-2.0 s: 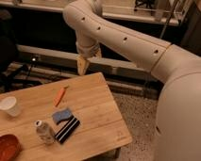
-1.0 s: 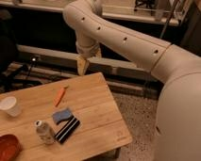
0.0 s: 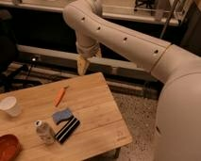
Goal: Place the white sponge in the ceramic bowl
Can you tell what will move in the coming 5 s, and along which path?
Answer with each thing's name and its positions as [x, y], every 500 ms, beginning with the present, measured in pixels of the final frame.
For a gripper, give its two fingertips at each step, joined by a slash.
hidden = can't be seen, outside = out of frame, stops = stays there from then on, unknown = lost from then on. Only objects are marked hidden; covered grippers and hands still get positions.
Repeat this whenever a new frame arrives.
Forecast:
robot's right gripper: [83, 75]/[98, 58] [73, 82]/[84, 64] [61, 100]/[64, 80] [65, 112]/[64, 91] [62, 116]/[61, 95] [62, 120]/[60, 100] [61, 121]/[59, 102] [64, 123]/[61, 105] [62, 121]/[62, 103] [60, 122]/[62, 103] [60, 123]/[62, 105]

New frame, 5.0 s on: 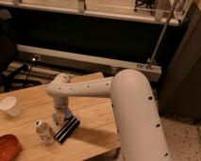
blue-grey sponge: [62, 116] [62, 116] [62, 116] [63, 117] [63, 117] [63, 114] [64, 113] [64, 114] [64, 113] [64, 113] [60, 104]
robot's right gripper: [60, 123]/[62, 105] [61, 123]/[62, 105] [62, 121]/[63, 107] [63, 120]/[64, 108] [63, 120]/[64, 108] [62, 116]/[64, 104] [63, 115]/[64, 103] [64, 116]/[64, 105] [64, 114]/[64, 107] [63, 114]/[63, 107] [62, 104]/[62, 97]

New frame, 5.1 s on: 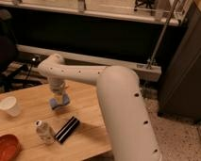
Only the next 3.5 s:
blue-grey sponge: [60, 102] [40, 101] [21, 115] [12, 130] [7, 138] [8, 140] [6, 143] [5, 143]
robot's right gripper: [59, 102]/[60, 95] [41, 98]/[41, 91] [23, 116]/[21, 107] [16, 129]/[11, 121] [8, 137]/[2, 130] [9, 139]/[3, 132] [10, 146]/outside [10, 148]/outside

